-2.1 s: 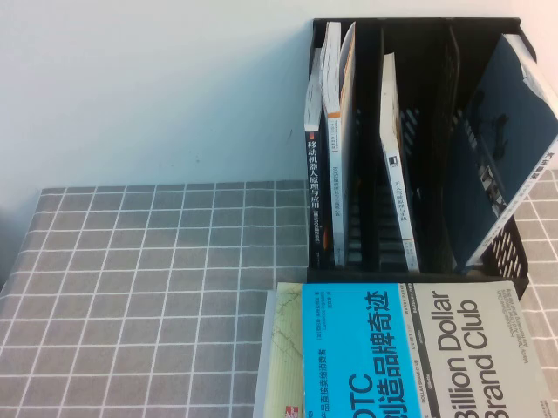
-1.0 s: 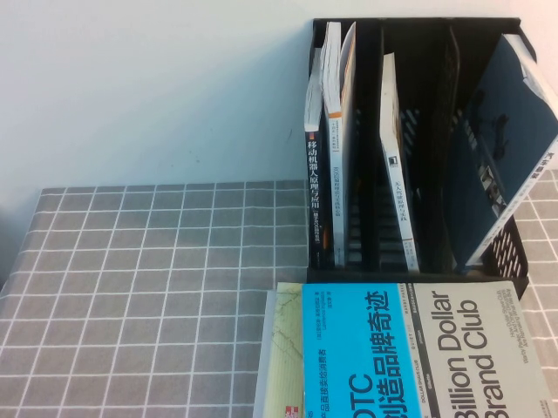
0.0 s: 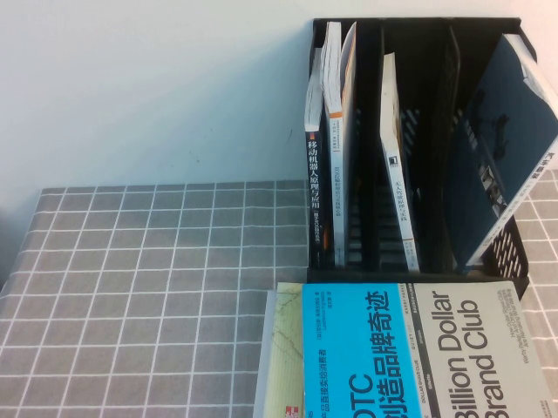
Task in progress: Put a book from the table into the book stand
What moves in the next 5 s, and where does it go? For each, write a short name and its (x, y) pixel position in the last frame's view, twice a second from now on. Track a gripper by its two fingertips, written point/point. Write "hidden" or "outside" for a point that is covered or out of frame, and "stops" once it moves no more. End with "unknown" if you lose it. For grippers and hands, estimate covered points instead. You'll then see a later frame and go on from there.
blue and grey paperback book: (422, 362) (422, 362) (422, 362) (422, 362) (422, 362) (422, 362) (422, 362) (421, 362) (419, 362) (417, 363) (406, 365)
robot's left gripper: outside outside outside outside outside (148, 325)/(148, 325) (153, 278)/(153, 278) (150, 267)/(150, 267) (150, 267)/(150, 267) (152, 268)/(152, 268) (154, 269)/(154, 269)
robot's right gripper: outside outside outside outside outside outside (543, 350)/(543, 350) (535, 368)/(535, 368) (529, 366)/(529, 366) (542, 353)/(542, 353) (519, 365)/(519, 365)

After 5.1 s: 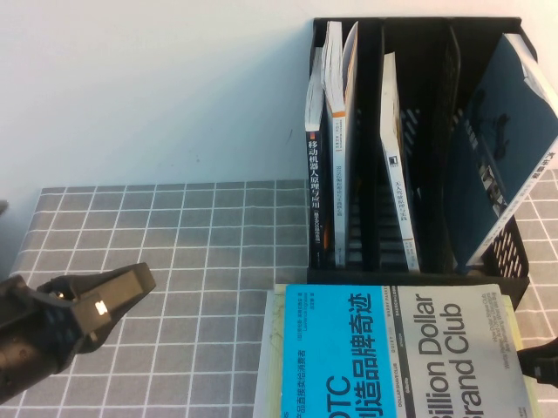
blue and grey paperback book: (404, 365) (386, 363) (364, 361) (355, 364) (334, 363) (319, 362) (315, 362) (307, 356) (296, 343) (285, 329) (303, 241)
robot's left gripper: (154, 269)/(154, 269) (165, 260)/(169, 257) (207, 310)/(236, 290) (209, 344)/(228, 316) (205, 345)/(222, 308) (191, 338)/(205, 300) (216, 367)/(233, 330) (244, 370)/(261, 337) (250, 363)/(255, 354) (229, 333)/(236, 324) (251, 230)/(260, 222)
robot's right gripper: (517, 361)/(517, 361) (499, 351)/(499, 351) (477, 351)/(477, 351) (468, 356)/(468, 356) (433, 366)/(433, 366) (429, 366)/(429, 366) (427, 369)/(427, 369) (420, 371)/(420, 371) (420, 371)/(420, 370) (436, 348)/(436, 348) (489, 280)/(489, 280)

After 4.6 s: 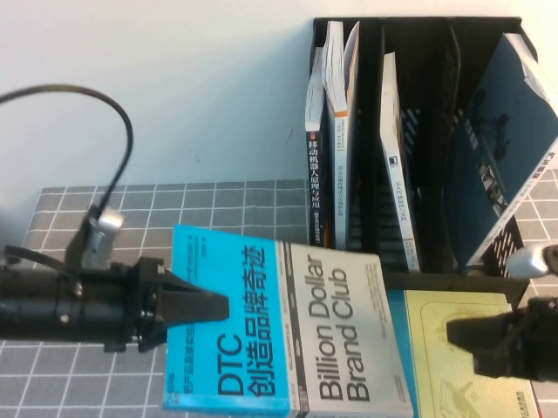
blue and grey paperback book: (282, 327) (309, 220) (346, 135) (373, 109) (384, 126) (393, 169) (396, 193) (395, 187) (401, 165) (407, 152) (409, 152)
robot's left gripper: (226, 317)/(232, 307) (248, 200)/(259, 193) (280, 16)/(295, 2) (335, 71)/(352, 64) (367, 90)/(385, 88) (378, 59)/(436, 52) outside outside outside outside outside
robot's right gripper: (444, 328)/(444, 328) (488, 276)/(488, 276) outside outside outside outside (440, 293)/(440, 293) (410, 312)/(411, 312) (382, 222)/(382, 222) (388, 182)/(388, 182) (372, 183)/(372, 183)

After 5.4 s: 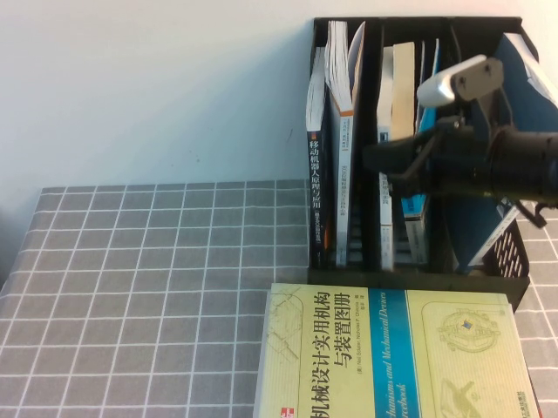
robot's left gripper: outside outside outside (80, 144)/(80, 144) (132, 264)/(132, 264) (133, 269)/(133, 269) (58, 288)/(58, 288) outside outside stops
robot's right gripper: (365, 153)/(365, 153) (342, 165)/(342, 165) (482, 295)/(482, 295) outside outside outside outside outside outside outside outside

